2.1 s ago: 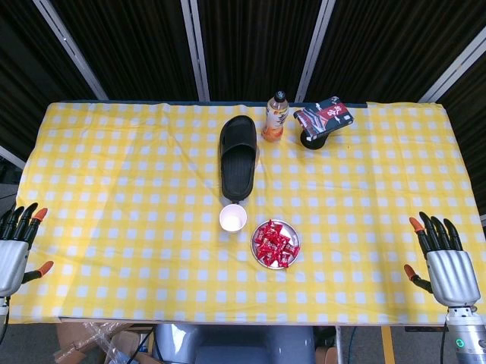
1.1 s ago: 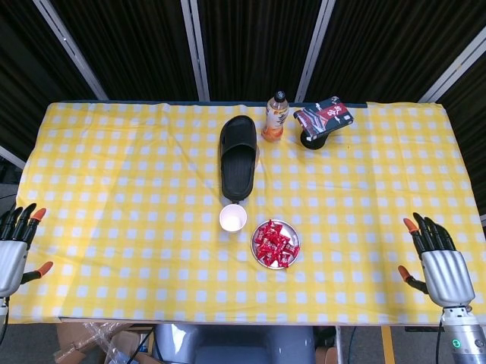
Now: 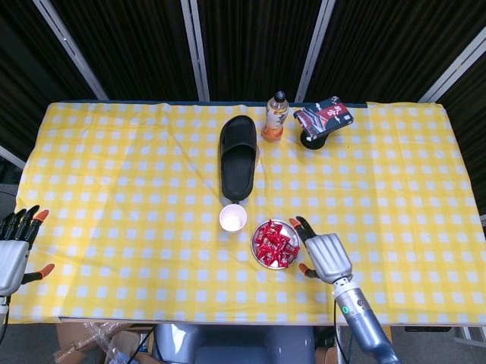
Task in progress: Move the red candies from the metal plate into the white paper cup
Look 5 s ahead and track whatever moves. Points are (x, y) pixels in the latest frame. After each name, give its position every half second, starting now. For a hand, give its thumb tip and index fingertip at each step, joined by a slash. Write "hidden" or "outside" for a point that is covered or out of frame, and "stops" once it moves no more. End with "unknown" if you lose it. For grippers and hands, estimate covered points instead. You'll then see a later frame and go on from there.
red wrapped candy: (261, 236) (261, 236) (261, 236) (260, 239) (262, 242) (265, 245) (263, 245) (258, 237) (244, 220) (235, 210) (229, 209)
red wrapped candy: (270, 231) (270, 231) (270, 231) hidden hidden hidden hidden hidden (245, 221) (239, 213) (234, 213)
red wrapped candy: (274, 249) (274, 249) hidden hidden hidden hidden hidden hidden hidden hidden (298, 271)
right robot hand: (300, 265)/(290, 219) (277, 265)/(267, 224) (269, 267)/(262, 230) (267, 267)/(264, 237) (268, 261)/(266, 240) (269, 254)/(268, 241) (267, 251)/(265, 241) (259, 243)/(257, 232) (246, 227)/(242, 216) (236, 216)/(232, 204) (231, 214)/(227, 203)

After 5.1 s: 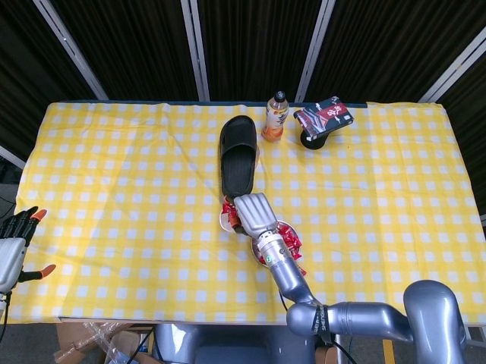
red wrapped candy: (229, 209) (226, 210) (227, 209) (228, 213) (229, 222) stops
right robot hand: (230, 215)/(226, 203) (228, 216)/(224, 205) (228, 216)/(225, 204) (228, 217)/(224, 205) (226, 219)/(222, 206) (224, 222)/(218, 204) (248, 233)/(239, 210) (274, 248)/(264, 223) (283, 264)/(276, 248) (295, 273)/(287, 260) (308, 275)/(300, 261)

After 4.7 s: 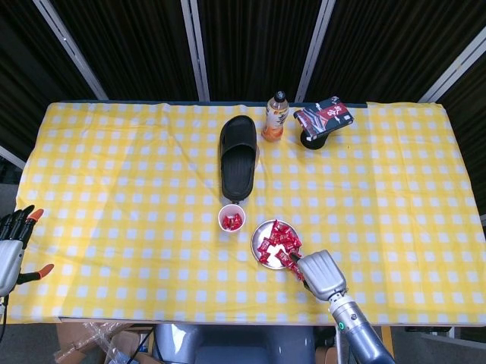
red wrapped candy: (298, 271) (298, 271) (298, 271) (287, 275) (283, 276) (284, 277) (284, 277) (284, 277) (284, 277) (285, 279) (286, 282)
right robot hand: (300, 275)/(292, 261) (314, 275)/(305, 261) (313, 278)/(304, 265) (304, 286)/(295, 274) (299, 288)/(290, 275) (298, 286)/(291, 273) (295, 286)/(288, 273) (293, 286)/(285, 272) (292, 286)/(284, 272) (290, 286)/(284, 274) (290, 286)/(285, 276)

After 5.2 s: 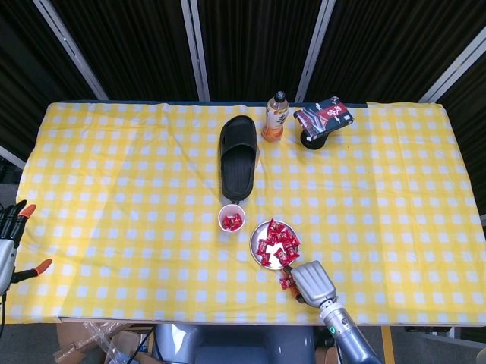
red wrapped candy: (287, 282) (288, 278) (280, 255) (257, 224) (237, 218) (230, 217) stops
right robot hand: (291, 286)/(286, 277) (291, 282)/(286, 273) (283, 260)/(277, 249) (260, 229)/(255, 218) (239, 222)/(234, 213) (232, 220)/(227, 210) (237, 221)/(231, 205) (259, 241)/(252, 220) (284, 256)/(277, 234) (292, 260)/(288, 242) (294, 261)/(290, 244)

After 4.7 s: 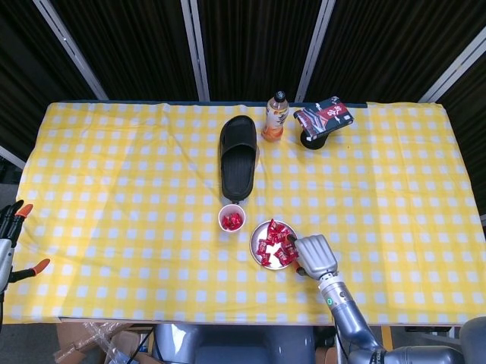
red wrapped candy: (290, 247) (291, 248) (291, 250) (289, 251) (284, 244) (265, 227) (245, 220) (234, 218) stops
right robot hand: (294, 261)/(290, 243) (293, 262)/(290, 244) (293, 261)/(290, 246) (290, 258)/(288, 246) (283, 250)/(280, 239) (264, 233)/(260, 223) (246, 225)/(242, 215) (236, 223)/(231, 211) (239, 225)/(231, 207) (264, 240)/(255, 218) (278, 259)/(270, 240)

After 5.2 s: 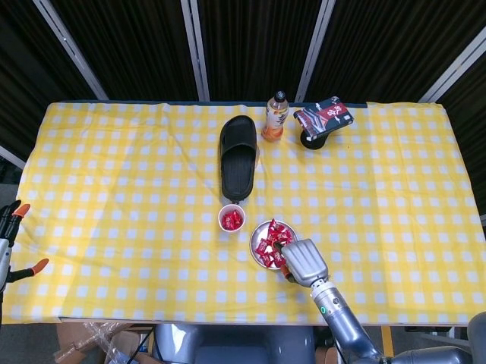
red wrapped candy: (262, 246) (262, 246) (262, 247) (262, 248) (263, 252) (265, 252) (267, 247) (252, 227) (238, 220) (231, 218) (231, 219)
right robot hand: (282, 265)/(274, 248) (276, 270)/(271, 249) (273, 267)/(268, 246) (269, 266)/(266, 246) (268, 262)/(266, 248) (269, 259)/(267, 247) (270, 253)/(268, 240) (255, 232)/(252, 220) (242, 225)/(239, 215) (235, 224)/(231, 212) (235, 221)/(229, 210)

